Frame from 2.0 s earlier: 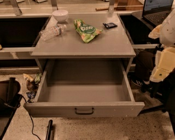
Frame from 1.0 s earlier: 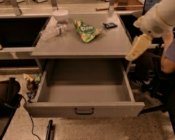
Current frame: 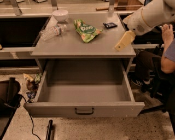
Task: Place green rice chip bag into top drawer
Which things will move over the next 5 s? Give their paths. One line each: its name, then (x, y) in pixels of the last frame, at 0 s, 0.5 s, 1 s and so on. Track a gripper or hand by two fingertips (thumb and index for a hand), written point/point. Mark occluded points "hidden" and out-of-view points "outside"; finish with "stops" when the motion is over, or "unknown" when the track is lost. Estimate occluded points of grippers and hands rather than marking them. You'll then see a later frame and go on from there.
green rice chip bag: (86, 31) (86, 31) (86, 31) (86, 31) (86, 31) (86, 31) (86, 31) (86, 31) (83, 31) (85, 28) (82, 25)
robot gripper: (116, 49)/(123, 21) (106, 40)/(115, 15) (95, 36)/(105, 16) (86, 35)/(96, 18) (83, 37)/(93, 20) (80, 40)/(90, 23) (77, 42)/(87, 25) (77, 41)/(87, 27) (78, 39)/(84, 29) (82, 35)/(87, 28) (82, 31)/(86, 25)

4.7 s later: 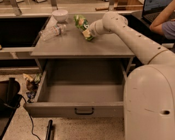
green rice chip bag: (85, 27) (81, 24) (79, 23) (79, 23) (79, 31) (80, 38) (78, 46) (75, 60) (79, 73) (83, 80) (84, 80)
robot gripper: (84, 34)/(87, 28) (81, 29)/(85, 24) (80, 28)/(84, 22) (80, 29)/(85, 21) (82, 37)/(87, 27) (84, 44)/(87, 33) (83, 53)/(85, 40) (82, 67)/(82, 52) (86, 80)/(86, 65) (90, 87)/(91, 73) (90, 87)/(91, 73)
human hand: outside outside outside (171, 31)/(169, 25) (172, 29)/(170, 23) (173, 24)/(170, 18) (173, 23)/(169, 17) (172, 28)/(170, 22) (172, 30)/(170, 25) (173, 30)/(171, 24) (173, 29)/(171, 23)

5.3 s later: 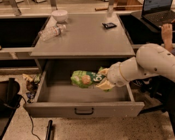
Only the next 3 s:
green rice chip bag: (91, 79) (99, 78) (104, 78) (104, 77) (105, 76) (104, 77) (104, 82)
robot gripper: (96, 86)/(98, 73) (102, 84)/(105, 72) (106, 82)/(110, 73) (106, 81)/(111, 73) (107, 80)/(112, 72) (105, 80)/(111, 72) (103, 83)/(108, 72)

